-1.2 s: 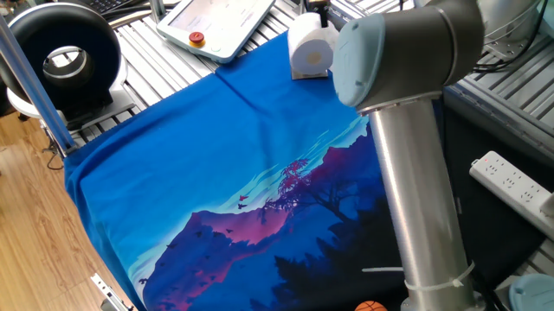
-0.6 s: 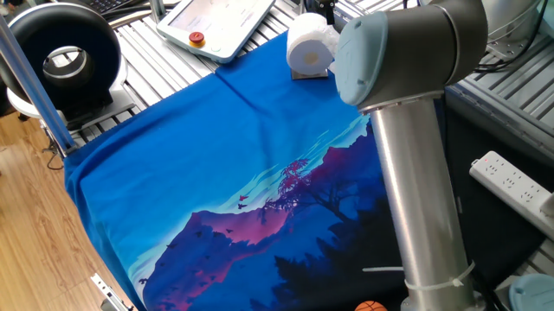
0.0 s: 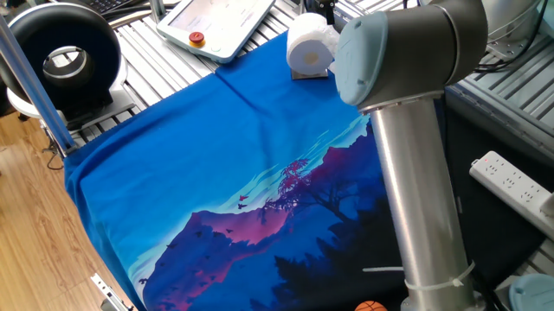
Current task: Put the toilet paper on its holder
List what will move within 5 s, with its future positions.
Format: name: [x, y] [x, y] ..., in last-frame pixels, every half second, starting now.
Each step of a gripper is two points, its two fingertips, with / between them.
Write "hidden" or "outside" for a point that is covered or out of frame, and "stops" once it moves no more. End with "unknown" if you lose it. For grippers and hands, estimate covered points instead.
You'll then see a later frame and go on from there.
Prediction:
gripper: [332, 22]/[334, 10] [333, 22]/[336, 9] [362, 15]/[369, 4] [322, 39]/[332, 30] [296, 58]/[306, 50] [297, 65]/[304, 59] [315, 57]/[322, 47] [317, 52]/[324, 42] [308, 59]/[314, 51] [307, 55]/[314, 40] [307, 47]/[312, 29]

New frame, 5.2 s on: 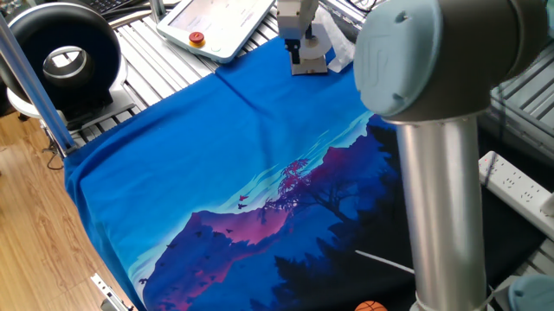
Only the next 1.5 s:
gripper: [299, 59]/[308, 45] [307, 44]/[310, 42] [323, 25]/[324, 24] [330, 36]/[332, 35]

